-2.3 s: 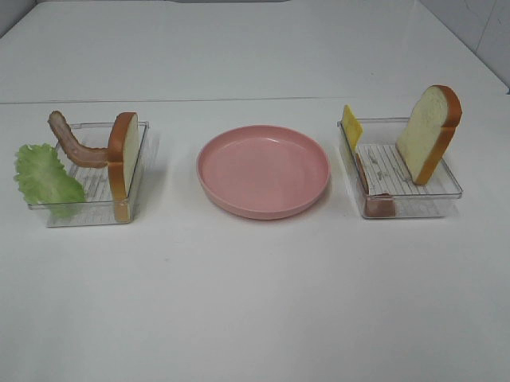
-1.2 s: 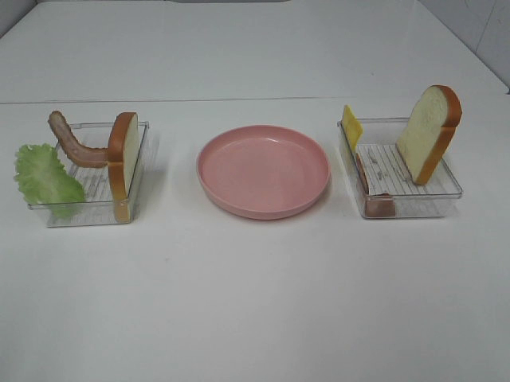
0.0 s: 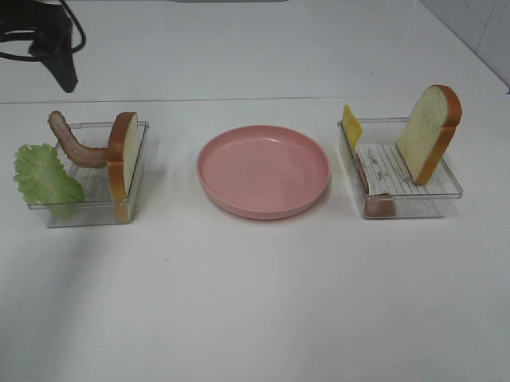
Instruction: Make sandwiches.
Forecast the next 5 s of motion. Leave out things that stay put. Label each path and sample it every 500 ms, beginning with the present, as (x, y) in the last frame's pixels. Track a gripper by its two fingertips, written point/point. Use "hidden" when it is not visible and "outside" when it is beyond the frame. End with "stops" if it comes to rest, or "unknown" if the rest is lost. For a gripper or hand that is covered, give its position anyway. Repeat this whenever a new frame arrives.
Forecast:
bread slice: (124, 166) (124, 166) (124, 166) (123, 166) (121, 166) (110, 150) (141, 113) (232, 102) (273, 123) (279, 142) (282, 153)
black robot gripper: (0, 88)/(70, 92) (56, 122)/(132, 126) (85, 144)/(161, 150) (102, 151)/(146, 157) (109, 151)/(131, 158) (97, 133)/(117, 140) (125, 97)/(144, 101) (213, 94)/(229, 92) (253, 118)/(269, 114) (261, 137)/(276, 134) (262, 147)/(277, 144)

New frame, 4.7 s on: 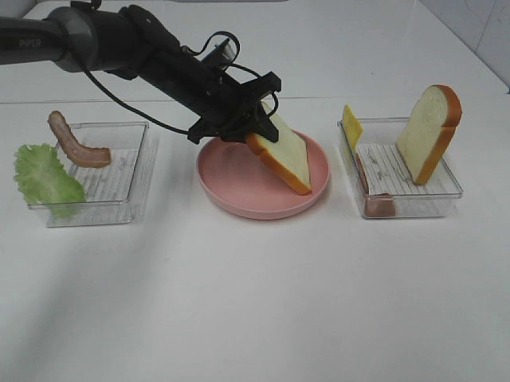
bread slice: (280, 149) (283, 155) (272, 160) (261, 167) stops
green lettuce leaf: (48, 179) (48, 179) (48, 179) (48, 179) (48, 179) (48, 179) (48, 179) (48, 179) (49, 180) (50, 175) (67, 131)
black robot gripper: (261, 144)/(277, 141) (263, 150)/(277, 146) (230, 145)/(274, 133) (173, 119)/(230, 113) (87, 116)/(134, 116) (0, 113)/(39, 118) (0, 147)/(47, 152) (0, 167)/(57, 176) (13, 173)/(48, 179) (35, 166)/(41, 170) (56, 121)/(62, 125)

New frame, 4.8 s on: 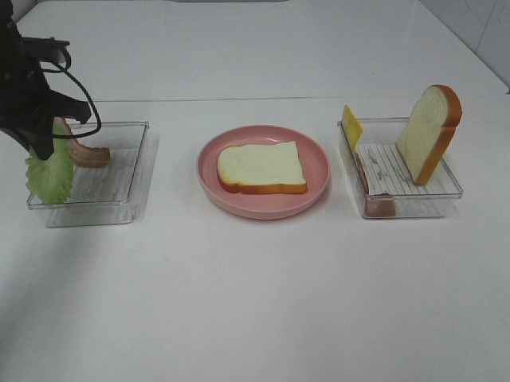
green lettuce leaf: (50, 166) (92, 79) (221, 55) (286, 107) (300, 128) (291, 140) (283, 151) (278, 154) (273, 157) stops
black robot gripper: (40, 156)/(45, 160) (80, 69)/(86, 72) (211, 48)/(217, 49) (280, 103)/(285, 103) (296, 124)/(302, 123) (281, 135)/(286, 134) (265, 145)/(270, 146) (246, 136)/(273, 139) (227, 128)/(275, 132) (216, 100)/(279, 105) (154, 69)/(225, 78)

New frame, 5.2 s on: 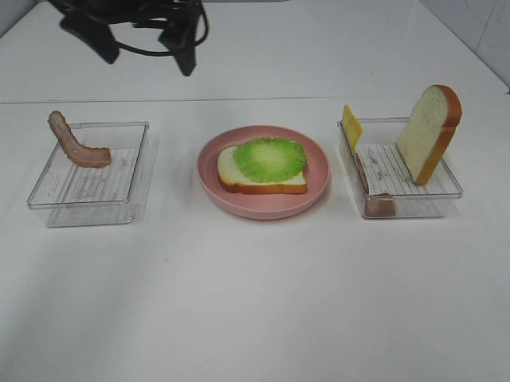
bacon strip: (76, 146) (76, 146) (76, 146) (76, 146) (76, 146) (76, 146) (76, 146) (77, 147) (80, 140) (95, 78) (180, 64)
black robot gripper: (112, 63)/(187, 76) (0, 72)/(65, 78) (11, 91)/(75, 97) (23, 111)/(84, 117) (34, 131)/(94, 136) (43, 132)/(84, 136) (48, 132)/(80, 135) (57, 133)/(72, 134) (64, 122)/(69, 124) (79, 58)/(83, 60) (162, 41)/(167, 42)

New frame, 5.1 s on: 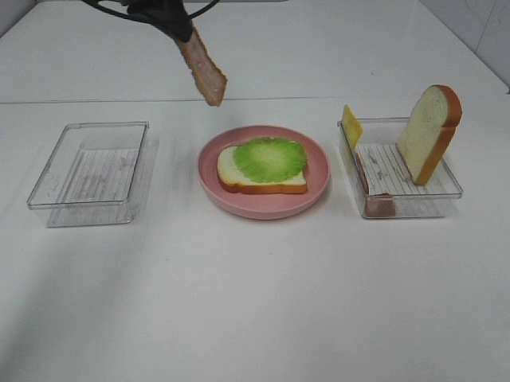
bacon strip: (201, 64) (273, 91) (302, 114) (306, 133) (293, 145) (279, 152) (274, 155) (270, 157) stops
black robot gripper: (182, 41)/(187, 41) (262, 72)/(268, 72) (295, 98)/(301, 97) (297, 118)/(303, 117) (277, 131)/(282, 130) (257, 139)/(262, 138) (249, 141)/(257, 140) (233, 135)/(263, 140) (202, 113)/(263, 127) (138, 80)/(205, 90) (41, 48)/(96, 52)

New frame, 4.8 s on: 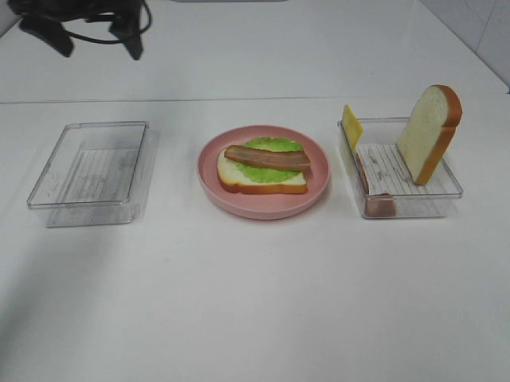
black robot gripper: (69, 56)/(137, 60) (0, 36)/(33, 41) outside outside outside outside outside outside outside outside outside

